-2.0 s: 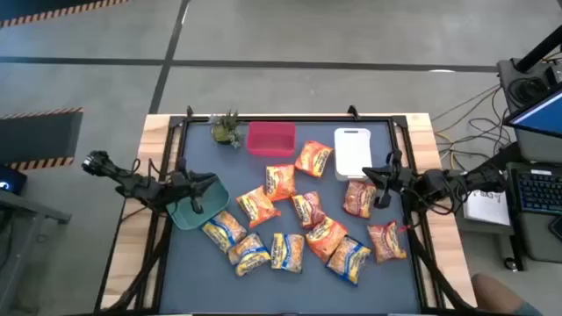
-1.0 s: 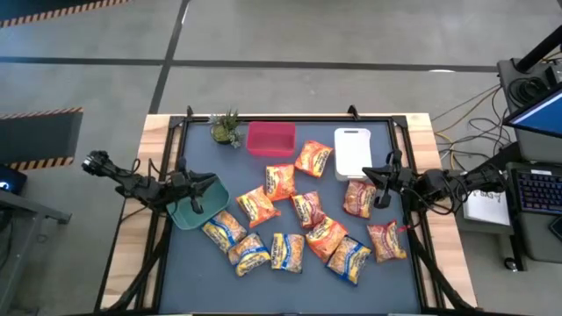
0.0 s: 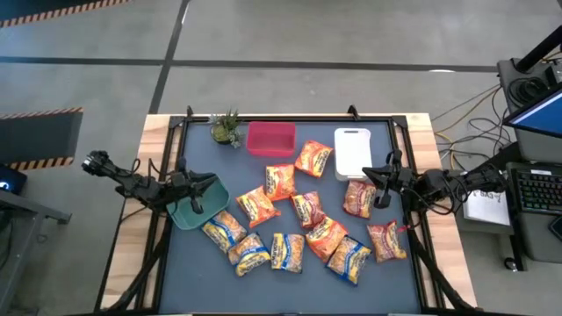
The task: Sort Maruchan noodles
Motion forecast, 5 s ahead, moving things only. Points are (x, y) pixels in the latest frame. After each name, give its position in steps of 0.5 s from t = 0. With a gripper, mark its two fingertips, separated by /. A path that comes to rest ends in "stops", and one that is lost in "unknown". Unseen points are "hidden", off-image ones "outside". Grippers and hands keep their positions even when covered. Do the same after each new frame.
robot's left gripper: (216, 175)/(217, 177) (214, 173)/(215, 175) (199, 157)/(199, 158) (199, 158)/(199, 159) (204, 162)/(204, 164) (229, 174)/(230, 177) (268, 195)/(268, 197) (297, 206)/(297, 209) (302, 211)/(301, 213) (297, 213)/(297, 215) (296, 213)/(295, 216)
robot's right gripper: (357, 173)/(357, 173) (357, 173)/(357, 173) (358, 172)/(358, 172) (359, 169)/(359, 169) (356, 158)/(356, 158) (341, 157)/(341, 157) (328, 174)/(328, 174) (327, 201)/(327, 201) (328, 206)/(329, 206) (321, 208)/(329, 203) (308, 207)/(319, 199)

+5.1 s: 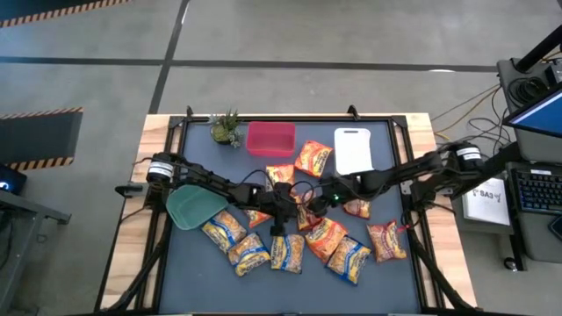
dark red ramen packet: (308, 210) (307, 211) (307, 211) (308, 210) (309, 209) (309, 207) (308, 201) (310, 185) (330, 165) (349, 144) (355, 137)
robot's left gripper: (295, 213)/(295, 216) (295, 214)/(295, 216) (295, 213)/(295, 216) (295, 213)/(295, 215) (295, 213)/(295, 216) (296, 214)/(295, 216) (287, 206)/(286, 208) (271, 187)/(271, 190) (265, 186)/(265, 188) stops
robot's right gripper: (306, 208)/(317, 199) (298, 214)/(306, 205) (299, 213)/(306, 206) (298, 212)/(305, 204) (299, 210)/(305, 205) (300, 209)/(303, 206) (300, 202)/(302, 200) (308, 181)/(311, 178) (334, 148)/(338, 143) (350, 145)/(349, 139) (351, 140)/(350, 134)

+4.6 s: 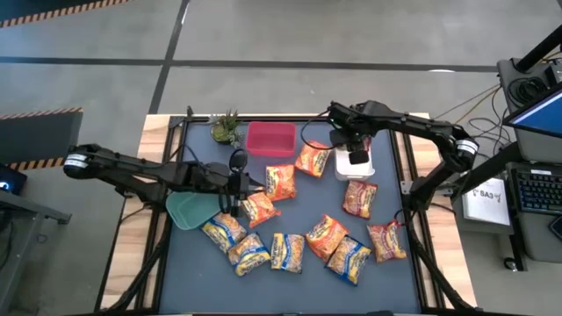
robot's left gripper: (264, 187)/(264, 189) (264, 187)/(264, 189) (264, 187)/(264, 189) (264, 187)/(264, 190) (264, 187)/(264, 190) (264, 187)/(264, 190) (264, 187)/(264, 190) (265, 187)/(265, 189) (268, 192)/(268, 194) (263, 201)/(263, 203) (261, 204)/(262, 206)
robot's right gripper: (350, 145)/(349, 139) (352, 140)/(351, 134) (355, 137)/(354, 131) (353, 136)/(352, 131) (349, 140)/(348, 135) (348, 143)/(348, 135) (351, 133)/(351, 123) (341, 141)/(345, 133) (326, 172)/(329, 165) (303, 182)/(306, 175) (297, 184)/(300, 179)

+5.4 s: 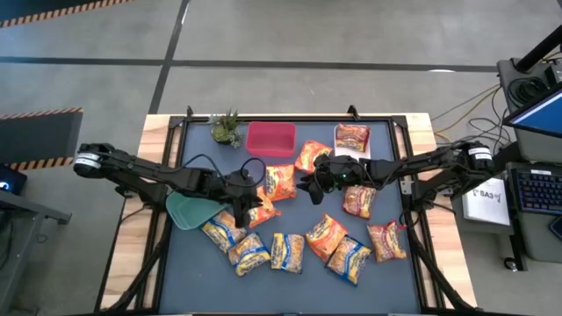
orange ramen packet: (258, 206) (260, 208) (263, 210) (264, 211) (265, 212) (264, 212) (263, 212) (266, 212) (271, 213) stops
robot's left gripper: (262, 202)/(262, 204) (262, 201)/(262, 203) (260, 211)/(261, 216) (269, 211)/(269, 213) (256, 212)/(255, 214) (258, 212)/(258, 214) (249, 210)/(249, 213) (266, 214)/(266, 217) (266, 212)/(265, 215) (262, 214)/(262, 216) (255, 212)/(255, 214)
robot's right gripper: (296, 185)/(299, 180) (296, 185)/(300, 180) (296, 187)/(299, 181) (299, 196)/(302, 190) (291, 208)/(297, 202) (283, 215)/(289, 208) (284, 214)/(290, 206) (284, 213)/(290, 206) (285, 216)/(291, 210) (287, 210)/(295, 203) (286, 207)/(294, 201)

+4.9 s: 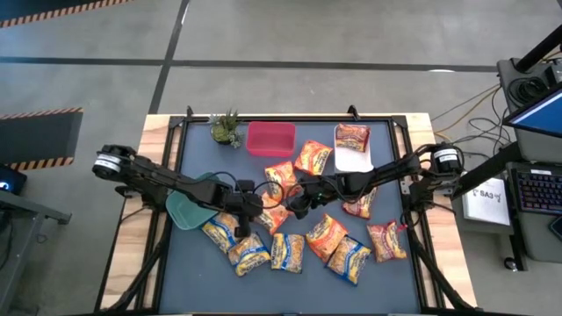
robot's left gripper: (258, 212)/(258, 215) (255, 213)/(255, 215) (255, 213)/(255, 216) (256, 214)/(256, 216) (260, 214)/(260, 216) (260, 209)/(260, 211) (258, 200)/(258, 204) (257, 194)/(258, 209) (263, 199)/(264, 214) (267, 206)/(267, 216) (267, 207)/(267, 213)
robot's right gripper: (286, 208)/(294, 202) (283, 212)/(290, 206) (275, 216)/(281, 211) (274, 215)/(279, 210) (273, 213)/(276, 210) (274, 214)/(276, 210) (275, 215)/(276, 210) (278, 217)/(279, 211) (278, 217)/(279, 210) (278, 217)/(279, 210) (279, 217)/(281, 205)

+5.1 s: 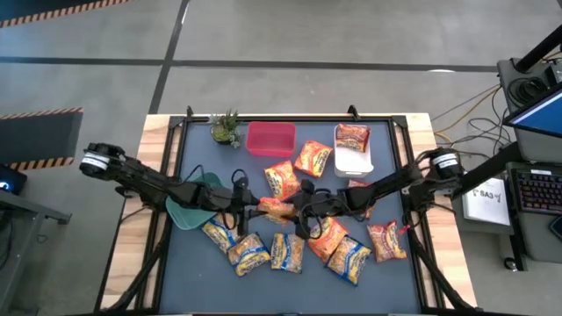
orange ramen packet: (277, 210) (266, 197) (236, 190) (213, 189) hidden hidden hidden hidden (205, 184) stops
robot's left gripper: (267, 206)/(267, 212) (257, 192)/(258, 198) (223, 180)/(224, 186) (205, 184)/(201, 188) (208, 188)/(204, 192) (214, 187)/(210, 190) (213, 187)/(209, 190) (214, 187)/(210, 191) (220, 179)/(210, 188) (225, 168)/(219, 180) (260, 190)/(257, 206)
robot's right gripper: (281, 215)/(283, 202) (296, 201)/(299, 186) (296, 196)/(300, 181) stops

